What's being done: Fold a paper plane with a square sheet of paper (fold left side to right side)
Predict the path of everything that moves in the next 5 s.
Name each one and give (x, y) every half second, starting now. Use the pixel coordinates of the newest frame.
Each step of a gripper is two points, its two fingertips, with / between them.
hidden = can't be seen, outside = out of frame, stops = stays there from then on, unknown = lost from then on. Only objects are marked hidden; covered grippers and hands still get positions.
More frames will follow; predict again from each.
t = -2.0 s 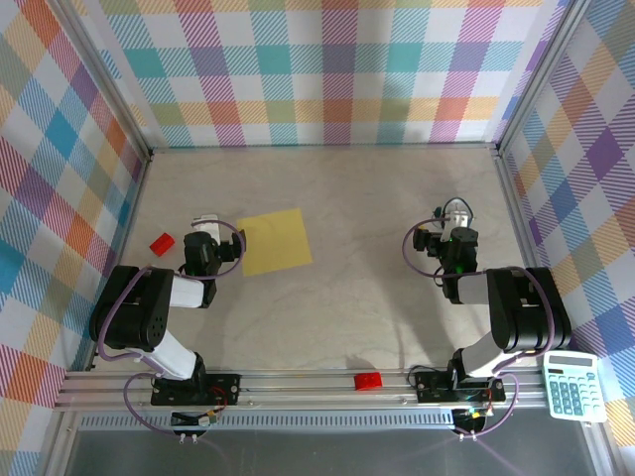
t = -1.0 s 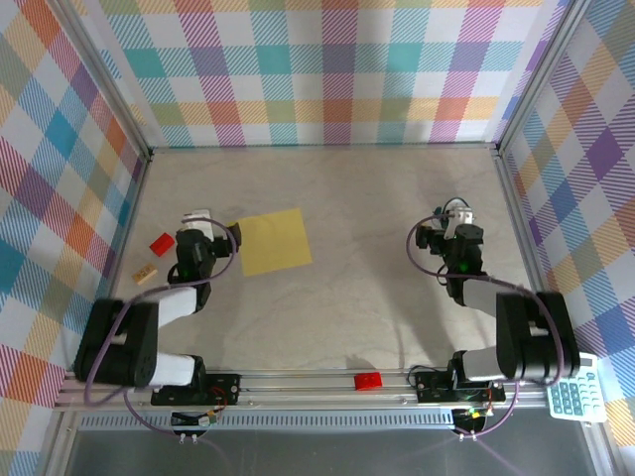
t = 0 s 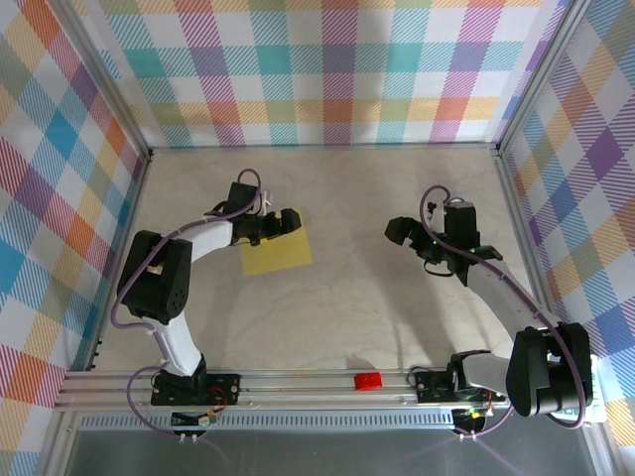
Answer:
yellow square paper sheet: (275, 241) (299, 255) (324, 269) (330, 272) (330, 273) (330, 273) (331, 272) (328, 275) (339, 263) (348, 252) (340, 251)
robot's left gripper: (272, 233)/(297, 225) (287, 245)/(313, 238) (325, 268)/(353, 264) (327, 263)/(354, 259) (309, 269)/(324, 265) (310, 278)/(319, 275) (312, 278)/(321, 275) (309, 275)/(318, 270) (284, 259)/(296, 248) (289, 239)/(295, 233) (304, 239)/(306, 239)
robot's right gripper: (389, 231)/(413, 243) (392, 234)/(418, 246) (394, 235)/(422, 246) (393, 240)/(421, 251) (354, 245)/(384, 244) (335, 255)/(365, 248) (335, 261)/(362, 254) (339, 270)/(349, 268) (345, 257)/(353, 257) (340, 244)/(345, 245) (322, 241)/(324, 240)

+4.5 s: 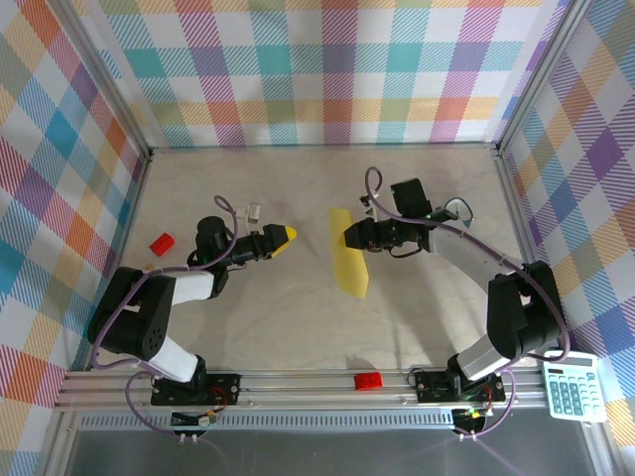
yellow square paper sheet: (348, 252) (340, 251) (332, 250) (324, 249) (322, 262) (320, 270) (320, 271) (321, 271) (321, 271) (327, 271) (329, 270)
robot's left gripper: (289, 239)/(295, 233) (304, 239)/(306, 239) (307, 239)/(307, 239) (308, 247)/(308, 247) (307, 258)/(307, 258) (301, 269)/(302, 269) (300, 270)/(300, 270) (298, 269)/(301, 268) (301, 266)/(312, 263) (318, 265)/(333, 262) (325, 264)/(327, 264)
robot's right gripper: (340, 244)/(345, 245) (321, 241)/(324, 240) (330, 240)/(333, 239) (333, 241)/(338, 240) (348, 241)/(363, 242) (349, 258)/(354, 259) (351, 268)/(353, 268) stops

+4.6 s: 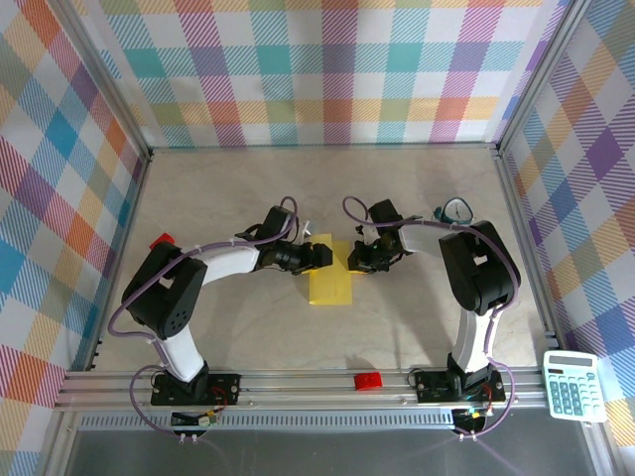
robot's left gripper: (319, 266)/(333, 263) (326, 264)/(326, 264) (325, 265)/(325, 265) (324, 266)/(324, 266) (324, 266)/(324, 266) (324, 266)/(324, 266) (309, 263)/(322, 261) (311, 265)/(325, 264) (311, 270)/(323, 270) stops
robot's right gripper: (350, 272)/(351, 272) (349, 272)/(350, 272) (347, 270)/(349, 270) (346, 257)/(355, 260) (333, 261)/(342, 264) (333, 265)/(335, 266) (337, 266)/(338, 266) (340, 268)/(340, 268) (340, 268)/(342, 269) (347, 258)/(359, 260) (357, 257)/(370, 260)

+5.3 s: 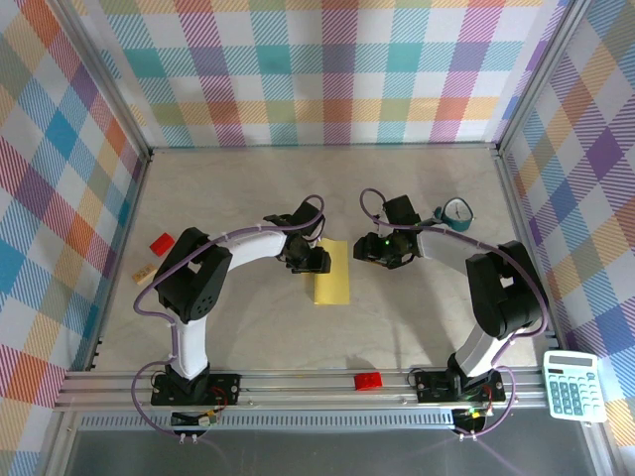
robot's left gripper: (311, 271)/(325, 272) (311, 271)/(325, 272) (311, 271)/(325, 272) (311, 271)/(326, 272) (311, 271)/(326, 272) (311, 271)/(326, 272) (311, 271)/(326, 272) (311, 271)/(326, 272) (311, 271)/(326, 272) (310, 268)/(328, 269) (329, 253)/(331, 253)
robot's right gripper: (357, 257)/(370, 260) (358, 259)/(371, 262) (357, 259)/(370, 262) (356, 259)/(368, 262) (351, 263)/(361, 266) (350, 265)/(360, 267) (350, 264)/(359, 266) (343, 264)/(344, 264) (344, 270)/(344, 270) stops

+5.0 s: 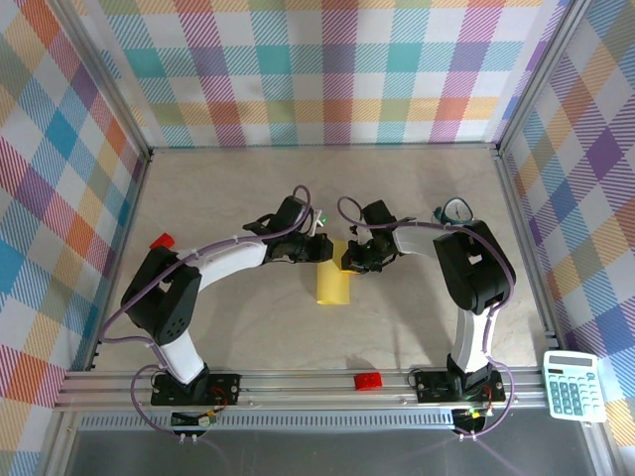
robot's left gripper: (329, 253)/(331, 253) (323, 269)/(323, 269) (315, 271)/(315, 271) (317, 264)/(318, 264) (326, 269)/(326, 269) (325, 272)/(325, 272) (325, 272)/(325, 272) (325, 273)/(325, 273) (325, 273)/(325, 273) (320, 279)/(320, 279) (311, 299)/(311, 299)
robot's right gripper: (344, 272)/(344, 272) (344, 272)/(345, 272) (345, 272)/(345, 273) (345, 272)/(345, 272) (345, 272)/(345, 273) (344, 272)/(344, 272) (341, 271)/(341, 271) (328, 264)/(328, 264) stops

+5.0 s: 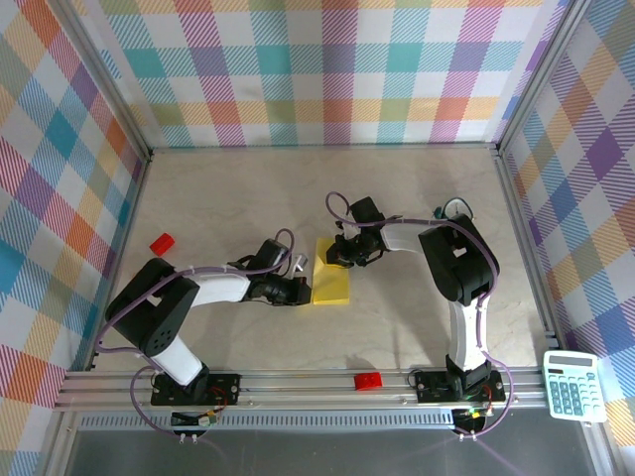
robot's left gripper: (311, 299)/(311, 299) (316, 281)/(316, 281) (324, 285)/(324, 285) (320, 292)/(320, 292) (313, 303)/(313, 303) (315, 282)/(315, 282) (322, 279)/(322, 279) (324, 281)/(324, 281) (323, 281)/(323, 281) (323, 280)/(323, 280) (329, 269)/(329, 269)
robot's right gripper: (329, 264)/(329, 264) (329, 264)/(329, 264) (329, 264)/(330, 264) (330, 265)/(330, 265) (330, 266)/(330, 266) (329, 266)/(329, 266) (328, 266)/(329, 266) (330, 262)/(330, 262) (333, 283)/(334, 283) (332, 289)/(332, 289) (332, 289)/(332, 289)

